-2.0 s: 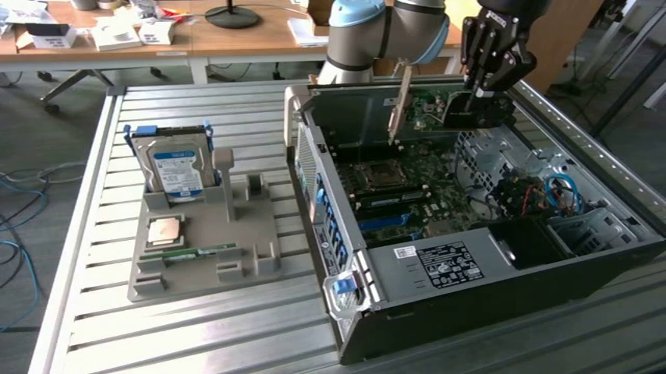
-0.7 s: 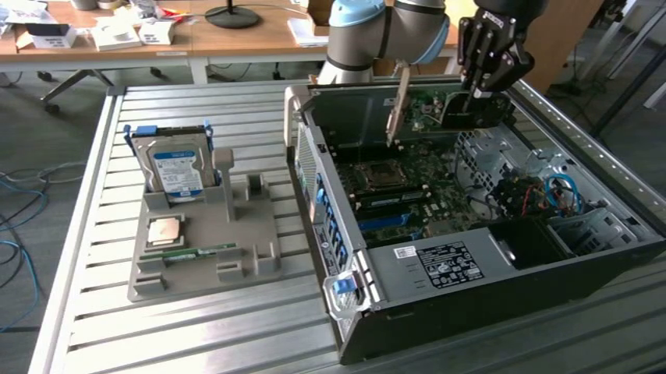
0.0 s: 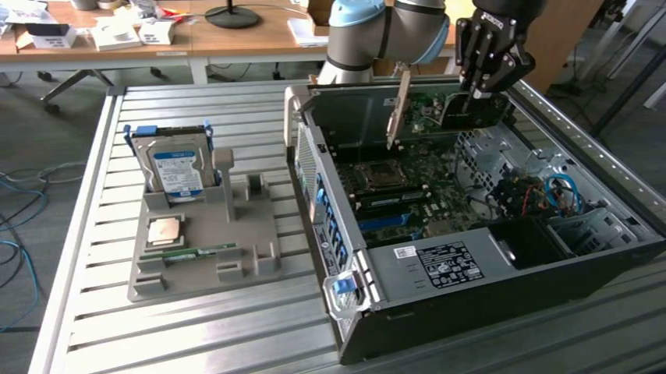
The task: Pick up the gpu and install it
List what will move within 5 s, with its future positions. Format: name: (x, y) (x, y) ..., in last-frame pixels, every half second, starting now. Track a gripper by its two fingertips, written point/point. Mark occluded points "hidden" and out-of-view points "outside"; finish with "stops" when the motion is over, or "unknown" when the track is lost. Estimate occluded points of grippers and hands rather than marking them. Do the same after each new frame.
green graphics card: (450, 110) (449, 110) (448, 111) (447, 113) (445, 115) (444, 117) stops

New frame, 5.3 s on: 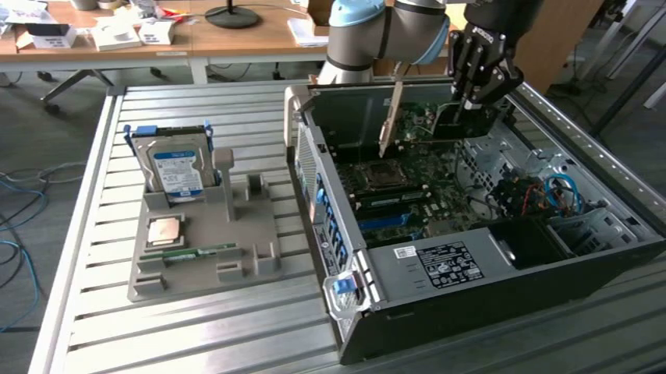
green graphics card: (439, 119) (438, 122) (437, 124) (436, 126) (435, 129) (433, 131) (432, 133) (431, 134) stops
gripper: (454, 111)/(460, 118) (454, 112)/(459, 119) (454, 112)/(459, 119) (453, 116)/(458, 123) (451, 119)/(456, 126) (449, 122)/(455, 129) (448, 124)/(453, 131) (447, 125)/(452, 132) stops

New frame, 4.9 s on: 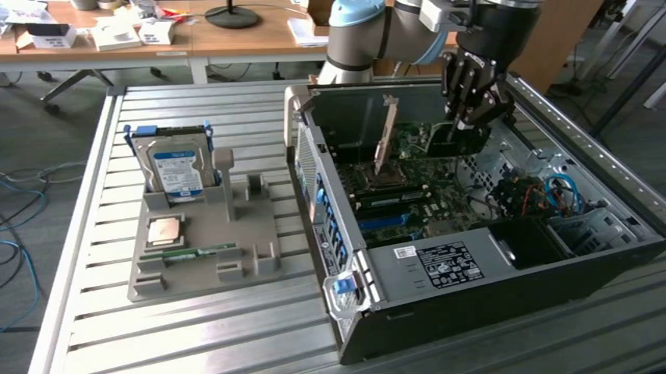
green graphics card: (432, 138) (431, 140) (431, 141) (429, 146) (426, 149) (424, 152) (422, 154) (421, 157) stops
gripper: (448, 129)/(453, 137) (448, 130)/(454, 137) (448, 131)/(453, 138) (445, 136)/(450, 143) (443, 140)/(447, 147) (440, 142)/(445, 149) (438, 146)/(442, 153) stops

